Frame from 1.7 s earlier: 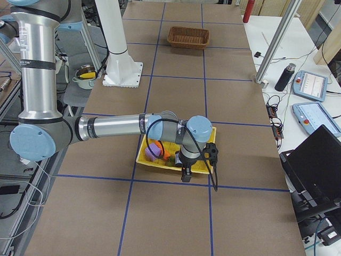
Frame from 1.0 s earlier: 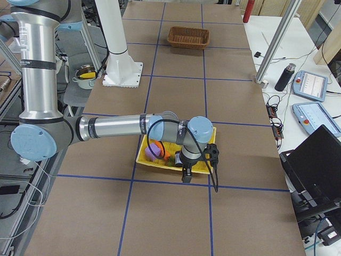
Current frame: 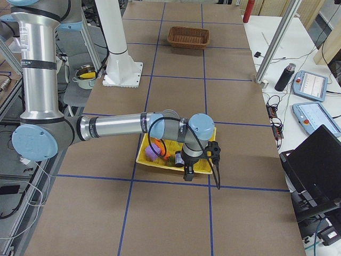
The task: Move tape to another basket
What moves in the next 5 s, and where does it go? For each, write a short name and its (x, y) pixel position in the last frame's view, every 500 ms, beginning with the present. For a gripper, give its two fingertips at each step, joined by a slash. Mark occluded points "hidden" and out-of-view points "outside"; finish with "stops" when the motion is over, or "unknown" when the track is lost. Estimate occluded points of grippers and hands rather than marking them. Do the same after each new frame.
robot's right gripper: (185, 158)/(186, 177) (200, 145)/(204, 163) (202, 130)/(209, 146) (193, 130)/(203, 144) (185, 135)/(195, 147) (184, 141)/(191, 150) (186, 142)/(193, 151) (187, 143)/(194, 152) (186, 144)/(193, 153) stops

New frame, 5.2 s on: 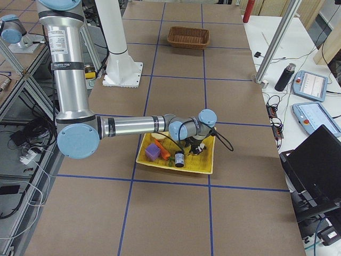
yellow tape roll: (185, 143) (191, 128) (198, 113) hidden hidden hidden hidden hidden (173, 22) (171, 19) (170, 16)
robot's left gripper: outside outside outside outside outside (211, 1)/outside (206, 4)/outside (190, 16)/(198, 8) (186, 14)/(194, 5) (185, 6)/outside (182, 4)/outside
robot's right gripper: (186, 146)/(190, 151) (190, 140)/(192, 143) (199, 117)/(200, 121) (206, 90)/(207, 93) (204, 74)/(204, 78) (200, 59)/(200, 63) (188, 43)/(188, 47) (177, 33)/(177, 37) (171, 29)/(171, 33) (170, 26)/(170, 30) (170, 24)/(170, 27)

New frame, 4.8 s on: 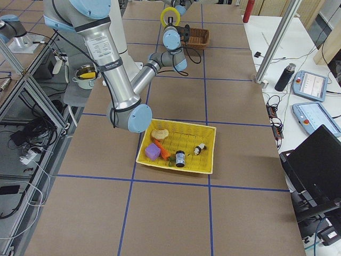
robot's left gripper: (183, 4)/outside (181, 5)/outside (180, 7)/outside (178, 9)/outside (175, 11)/outside (172, 11)/outside (171, 11)/outside (171, 10)/outside (171, 10)/(177, 1) (172, 9)/(176, 3) (173, 8)/(175, 4)
robot's right gripper: (170, 25)/(170, 29) (170, 22)/(170, 25) (170, 20)/(170, 24) (170, 20)/(171, 24) (171, 21)/(171, 25) (171, 21)/(171, 25) (171, 21)/(171, 25) (171, 21)/(171, 25) (171, 22)/(171, 25) (171, 21)/(171, 25) (171, 17)/(170, 30)

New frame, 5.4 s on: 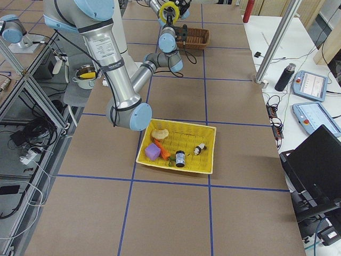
yellow tape roll: (169, 13) (175, 16) (180, 19) (191, 14) (209, 1) (205, 7) (196, 17) (190, 25) (189, 30) (189, 35) (188, 38)
robot's left gripper: (173, 8)/(175, 5) (174, 9)/(176, 6) (181, 17)/(182, 14) (194, 9)/(195, 6) outside (210, 4)/(210, 4) (197, 16)/(197, 17) (187, 31)/(187, 33) (187, 37)/(186, 39) (189, 40)/(188, 42) (192, 30)/(191, 37)
robot's right gripper: (170, 16)/(170, 31) (174, 21)/(175, 37) (190, 32)/(191, 49) (213, 44)/(215, 60) (233, 64)/(239, 79) (233, 93)/(239, 106) (220, 113)/(229, 126) (211, 116)/(218, 131) (205, 128)/(211, 144) (201, 136)/(207, 154) (200, 140)/(207, 157)

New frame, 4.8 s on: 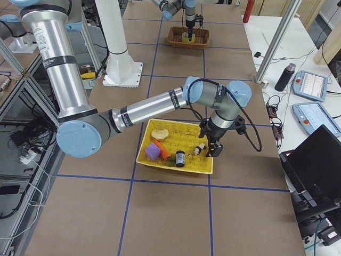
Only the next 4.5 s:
robot's left gripper: (190, 35)/(189, 41) (195, 19)/(194, 26) outside/(195, 3) outside outside stops
robot's right gripper: (201, 138)/(207, 156) (199, 143)/(205, 162) (199, 143)/(205, 162) (192, 159)/(198, 179) (189, 173)/(191, 193) (189, 173)/(191, 193) (192, 165)/(195, 184) (193, 162)/(195, 180) stops

